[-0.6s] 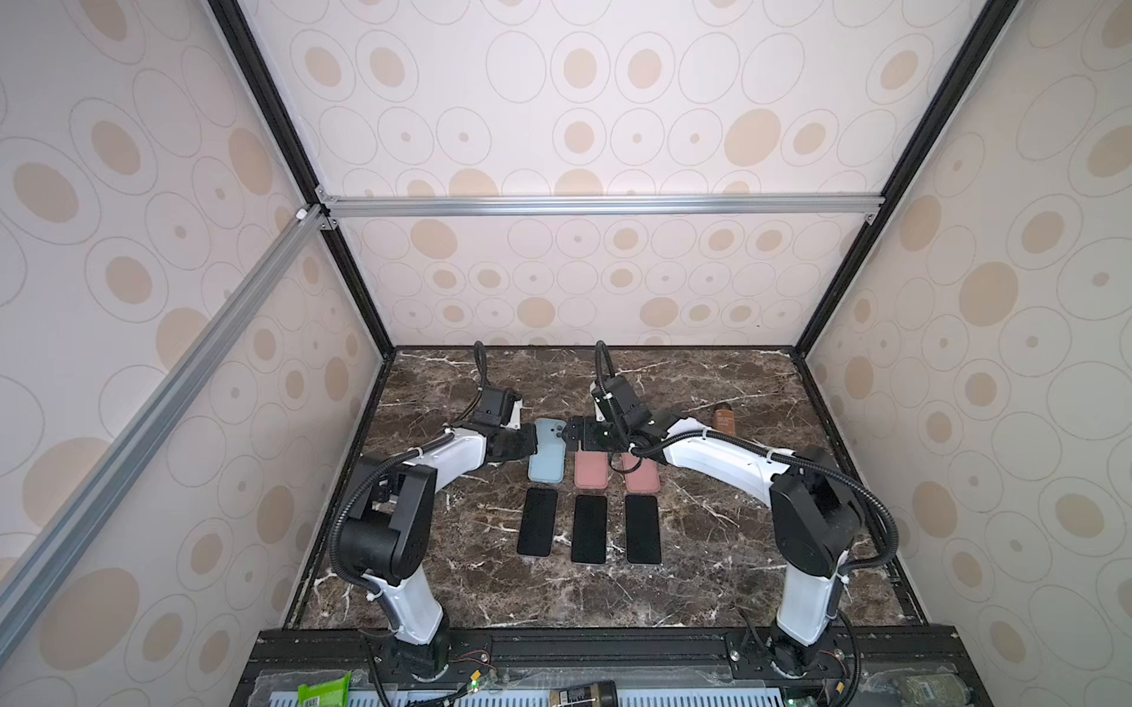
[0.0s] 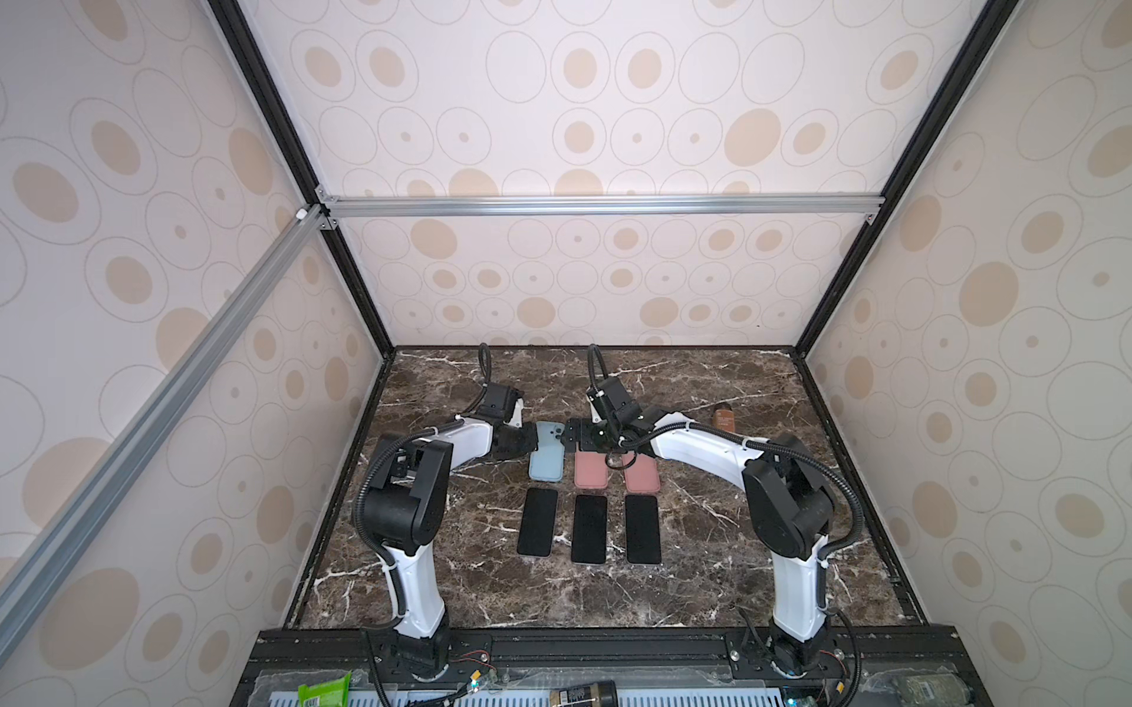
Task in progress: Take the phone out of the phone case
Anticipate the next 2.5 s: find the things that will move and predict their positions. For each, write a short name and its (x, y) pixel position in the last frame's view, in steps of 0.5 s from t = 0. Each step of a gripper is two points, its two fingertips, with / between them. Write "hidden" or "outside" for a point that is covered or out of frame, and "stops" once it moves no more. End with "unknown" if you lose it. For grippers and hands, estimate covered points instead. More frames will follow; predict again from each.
robot's left gripper: (532, 445)/(533, 445) (520, 435)/(538, 431) (469, 423)/(512, 415) (424, 440)/(474, 432) (416, 456)/(464, 449) (419, 441)/(466, 435)
robot's right gripper: (560, 440)/(597, 441) (568, 427)/(606, 427) (638, 423)/(683, 419) (717, 428)/(766, 429) (724, 436)/(769, 438) (717, 447)/(760, 447)

